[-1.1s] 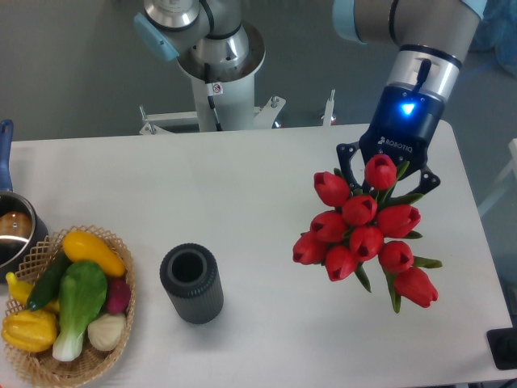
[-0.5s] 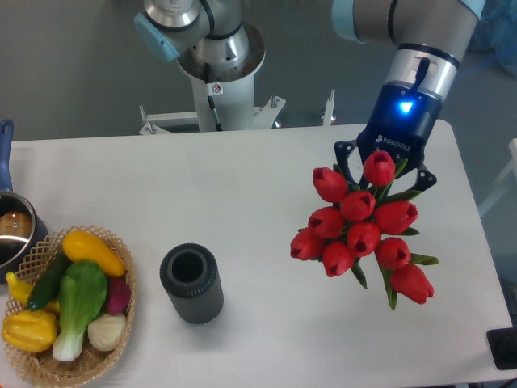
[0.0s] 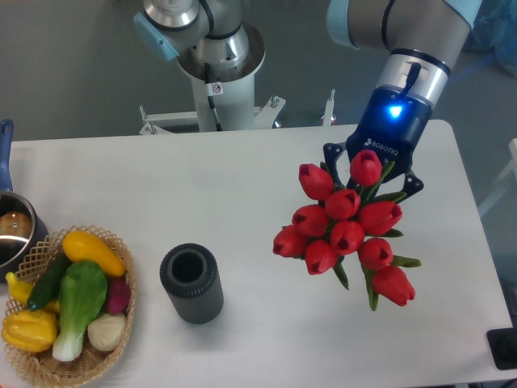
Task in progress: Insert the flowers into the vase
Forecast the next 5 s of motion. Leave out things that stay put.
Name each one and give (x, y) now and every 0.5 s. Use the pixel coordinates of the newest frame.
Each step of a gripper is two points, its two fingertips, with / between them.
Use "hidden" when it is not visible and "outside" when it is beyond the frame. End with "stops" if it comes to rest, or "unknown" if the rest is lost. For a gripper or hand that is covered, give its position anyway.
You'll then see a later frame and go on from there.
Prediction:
red tulip bouquet: (347, 229) (306, 231) (238, 218) (200, 205) (180, 197) (175, 200) (171, 205) (172, 214) (175, 228) (180, 237) (183, 243)
gripper: (349, 233)/(342, 229) (308, 243)/(301, 238) (238, 249)/(233, 243) (200, 230)/(195, 224) (182, 234)/(178, 228) (176, 234)/(172, 228) (173, 238)/(169, 232) (175, 244)/(171, 238) (174, 252)/(170, 246) (180, 260)/(176, 254) (184, 266)/(179, 258)

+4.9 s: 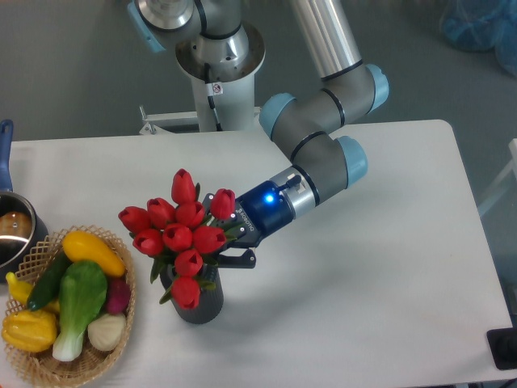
red tulip bouquet: (183, 242) (183, 245) (182, 248) (181, 251) (199, 250) (198, 255) (179, 263) (175, 264) stops
gripper: (184, 265)/(179, 258) (186, 271)/(182, 264) (188, 275)/(183, 267) (189, 277)/(182, 265) (195, 282)/(180, 259) (200, 285)/(181, 256) (208, 289)/(182, 248) (216, 287)/(188, 245) (268, 277)/(233, 239) (340, 273)/(298, 241) (435, 226)/(385, 206)

